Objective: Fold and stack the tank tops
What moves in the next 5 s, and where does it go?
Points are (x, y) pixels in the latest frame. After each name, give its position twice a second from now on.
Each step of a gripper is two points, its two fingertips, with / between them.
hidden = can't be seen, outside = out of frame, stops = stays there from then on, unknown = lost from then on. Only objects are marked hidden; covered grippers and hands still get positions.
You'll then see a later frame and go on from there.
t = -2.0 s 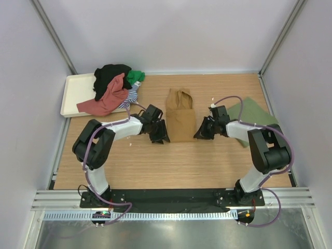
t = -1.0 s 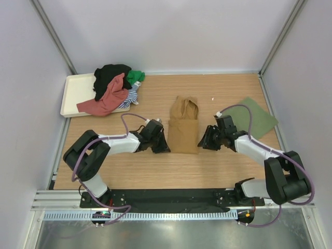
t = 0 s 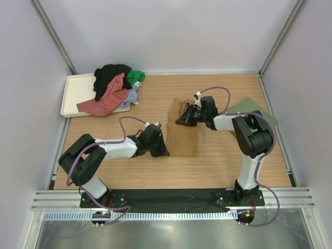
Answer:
tan tank top: (183, 128) (182, 132) (180, 135) (180, 136) (179, 141) (179, 149) (184, 156) (187, 157) (188, 155) (186, 151) (181, 146)
robot's left gripper: (169, 155)/(169, 154) (169, 160)/(170, 160) (168, 162)/(168, 162) (167, 163)/(167, 163) (167, 166)/(167, 166) (172, 175)/(172, 175) (180, 180)/(180, 180) (189, 182)/(189, 182) (189, 174)/(189, 175) (180, 163)/(180, 163) (170, 150)/(170, 150)
robot's right gripper: (176, 122)/(177, 122) (178, 118)/(179, 118) (187, 142)/(193, 143) (192, 158)/(198, 159) (195, 161)/(195, 161) (200, 162)/(200, 162) (204, 158)/(205, 158) (209, 154)/(209, 154) (207, 149)/(207, 149) (199, 138)/(199, 138) (188, 127)/(188, 127)

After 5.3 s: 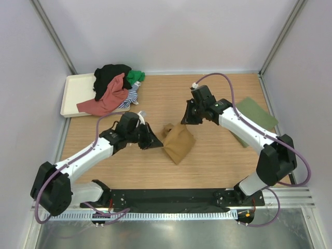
tan tank top: (178, 142) (175, 136) (176, 128) (178, 124) (179, 126) (179, 129) (179, 130) stops
robot's left gripper: (162, 145)/(163, 145) (155, 137)/(155, 136) (157, 124)/(158, 124) (159, 114)/(165, 107) (155, 118)/(163, 112) (160, 128)/(168, 124) (162, 134)/(169, 131) (167, 132)/(174, 130) (174, 138)/(180, 136) (174, 141)/(179, 139) (175, 127)/(181, 125)
robot's right gripper: (183, 123)/(183, 123) (175, 116)/(175, 116) (178, 109)/(178, 109) (182, 108)/(191, 112) (184, 120)/(193, 124) (187, 132)/(194, 136) (191, 134)/(192, 134) (196, 128)/(199, 130) (186, 118)/(186, 118) (187, 117)/(187, 118) (190, 114)/(191, 115)

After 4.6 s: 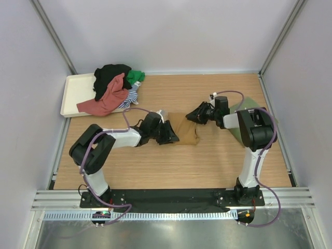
folded olive green tank top: (248, 121) (248, 121) (248, 121) (248, 121) (248, 121) (245, 122) (231, 128) (229, 129) stops
robot's left gripper: (173, 142)/(179, 140) (175, 122)/(182, 120) (173, 120)/(179, 118) (167, 119)/(178, 117) (159, 133)/(174, 131) (159, 134)/(173, 132) (157, 138)/(171, 137) (162, 135)/(176, 133) (166, 133)/(178, 130) (171, 134)/(178, 131) (177, 133)/(177, 133)
robot's right gripper: (187, 116)/(188, 118) (190, 122)/(191, 122) (193, 138)/(196, 140) (200, 125)/(210, 130) (216, 111)/(229, 116) (221, 116)/(224, 117) (208, 135)/(215, 136) (190, 126)/(205, 128) (188, 127)/(200, 130) (186, 127)/(194, 130) (185, 128)/(187, 129)

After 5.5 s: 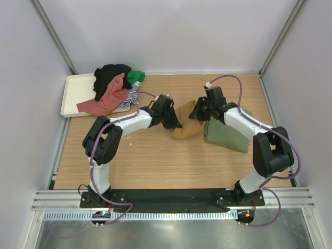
tan tank top: (188, 120) (206, 113) (217, 107) (227, 103) (230, 113) (230, 122) (230, 129) stops
robot's left gripper: (180, 127)/(181, 127) (201, 119)/(201, 119) (216, 111)/(217, 111) (221, 104)/(221, 104) (225, 115)/(225, 115) (222, 126)/(223, 126) (219, 130)/(223, 129) (210, 123)/(222, 122) (181, 133)/(197, 135) (152, 141)/(169, 143) (134, 140)/(153, 141)
robot's right gripper: (190, 117)/(192, 118) (209, 111)/(210, 111) (225, 105)/(226, 106) (233, 100)/(234, 101) (236, 114)/(237, 115) (236, 122)/(237, 124) (240, 131)/(244, 137) (251, 117)/(261, 129) (233, 125)/(235, 128) (227, 130)/(229, 134) (211, 121)/(222, 125)

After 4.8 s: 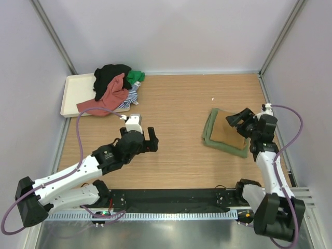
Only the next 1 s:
robot's left gripper: (139, 139)/(157, 139) (132, 140)/(151, 143) (131, 139)/(149, 142)
robot's right gripper: (227, 118)/(235, 125) (196, 139)/(210, 138) (195, 138)/(210, 137)

